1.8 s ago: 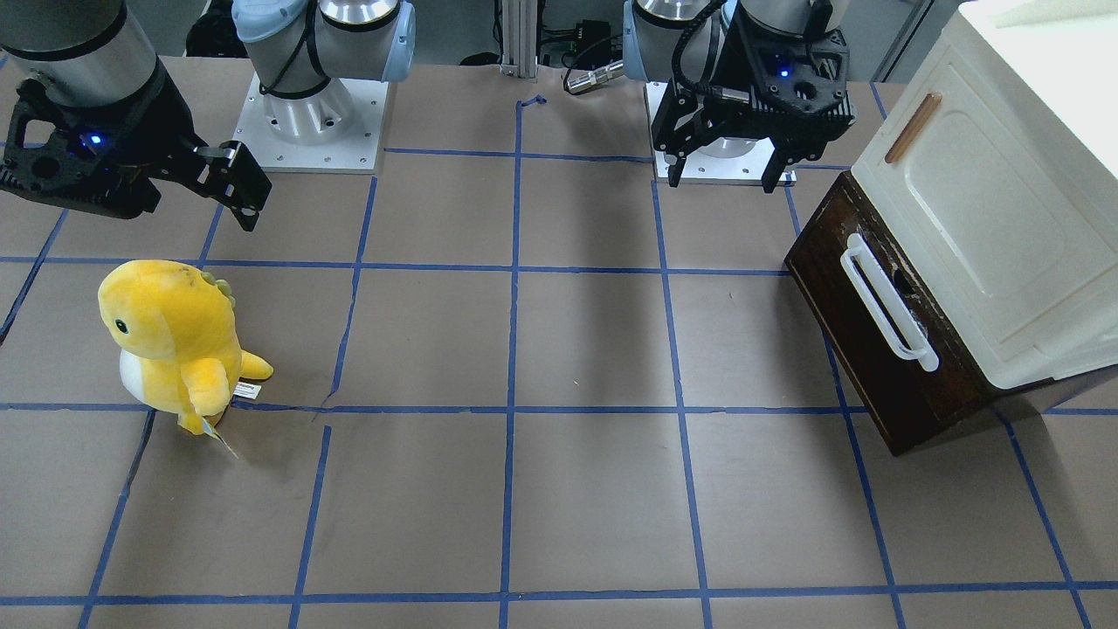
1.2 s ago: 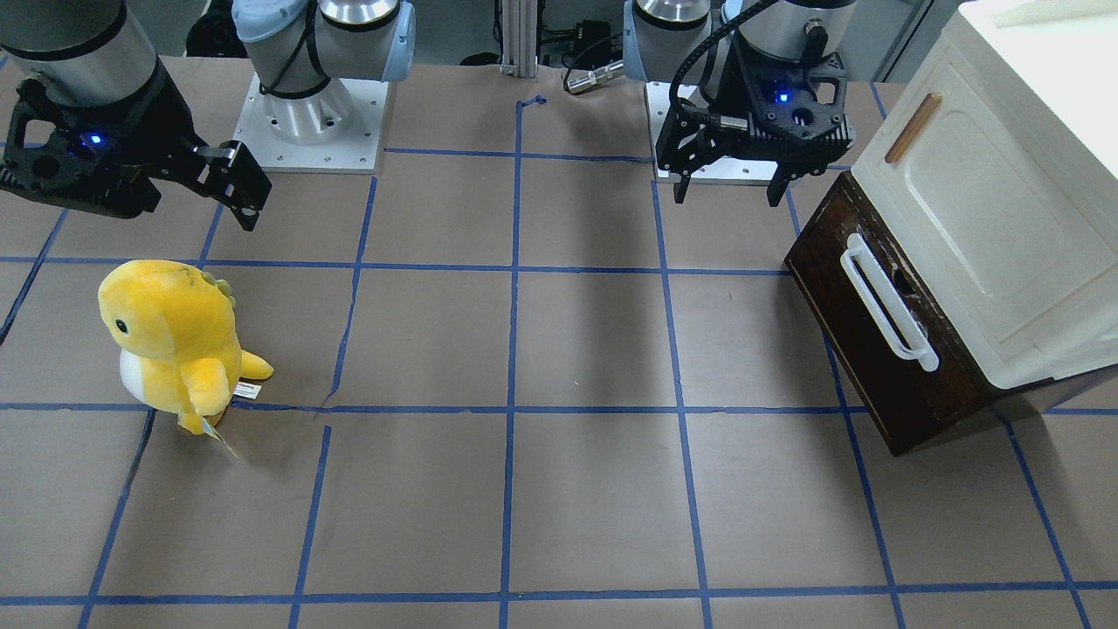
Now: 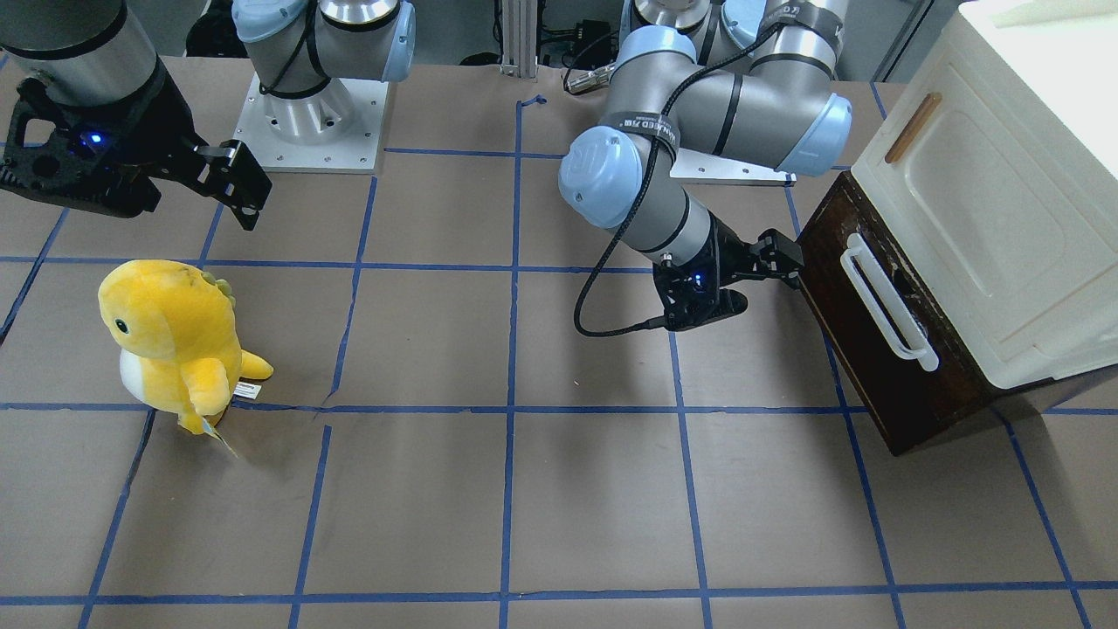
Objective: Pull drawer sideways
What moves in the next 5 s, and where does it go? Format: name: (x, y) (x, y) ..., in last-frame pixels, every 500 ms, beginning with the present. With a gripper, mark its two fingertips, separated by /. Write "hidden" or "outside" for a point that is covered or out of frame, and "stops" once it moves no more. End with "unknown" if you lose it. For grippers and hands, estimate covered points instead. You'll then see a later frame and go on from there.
right gripper: (797, 255)/(802, 285) (825, 268)/(826, 293) (854, 273)/(850, 298) (883, 278)/(874, 304) (891, 282)/(883, 307) (899, 286)/(890, 310) (903, 292)/(895, 313) (903, 299)/(897, 317) (904, 304)/(898, 318) stops

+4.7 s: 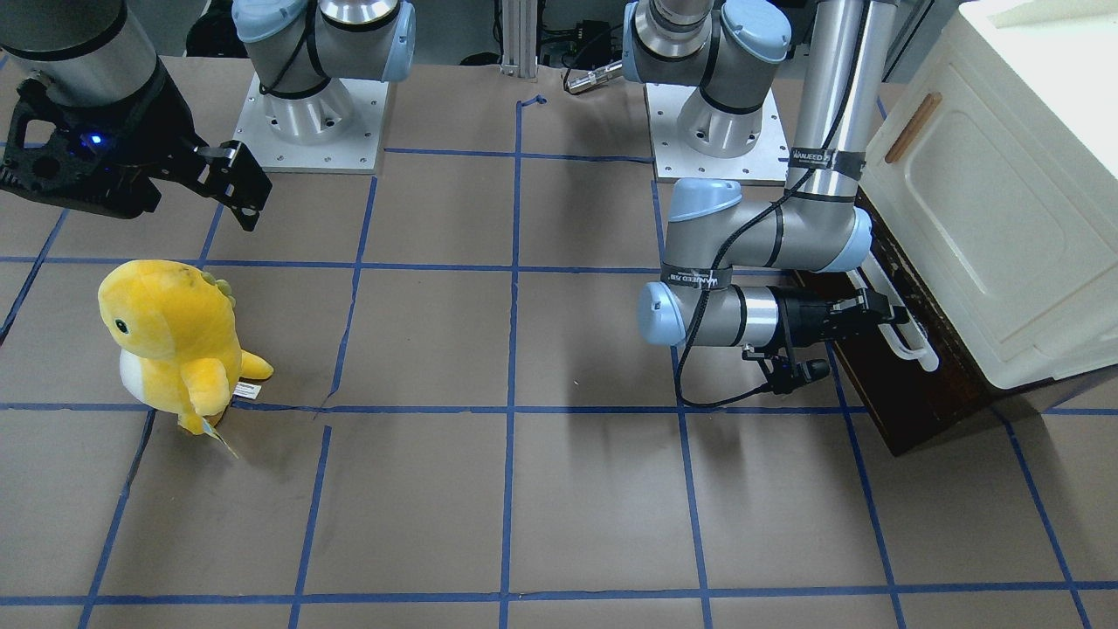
dark wooden drawer with white handle: (970, 281) (970, 281) (969, 281) (965, 283) (960, 285) (950, 288) (938, 292) (926, 296) (915, 300) (906, 302) (898, 305)
right gripper: (905, 311)/(900, 321) (905, 313)/(900, 321) (904, 315)/(899, 322) (897, 316)/(892, 323) (890, 319)/(884, 326) (880, 323)/(875, 330) (867, 329)/(861, 336) (853, 335)/(848, 342) (841, 340)/(836, 347) (832, 342)/(827, 349) (823, 344)/(818, 351)

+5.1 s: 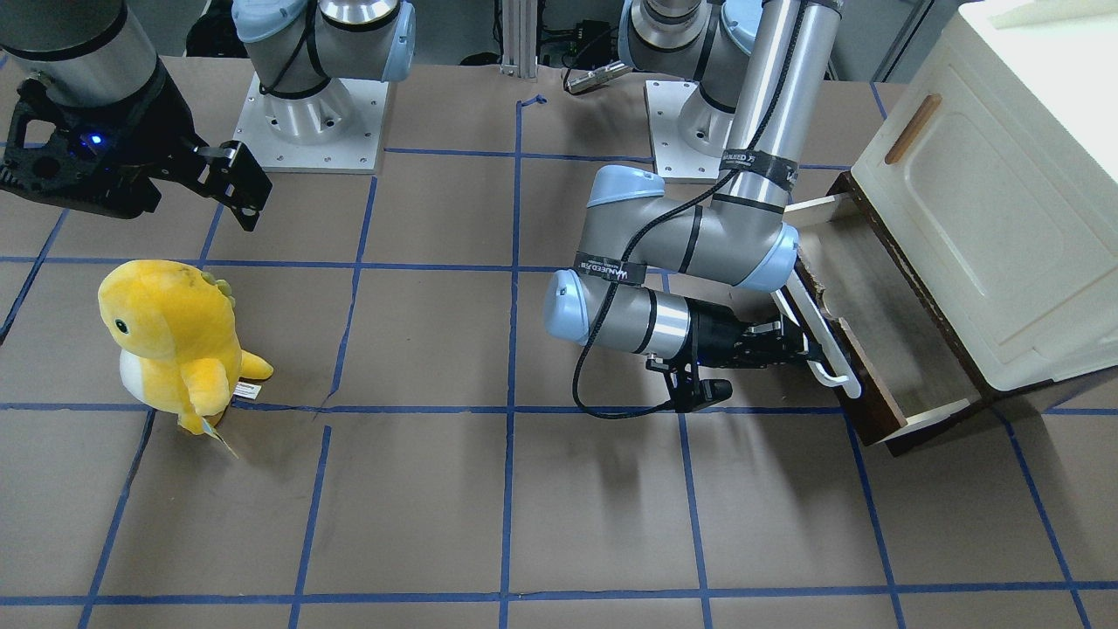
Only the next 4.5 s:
right gripper: (821, 344)/(816, 351) (815, 347)/(809, 354) (808, 349)/(803, 356) (797, 341)/(795, 356) (787, 334)/(788, 356) (768, 316)/(781, 339) (732, 275)/(778, 283) (710, 237)/(781, 236) (710, 203)/(794, 206) (711, 175)/(805, 180)

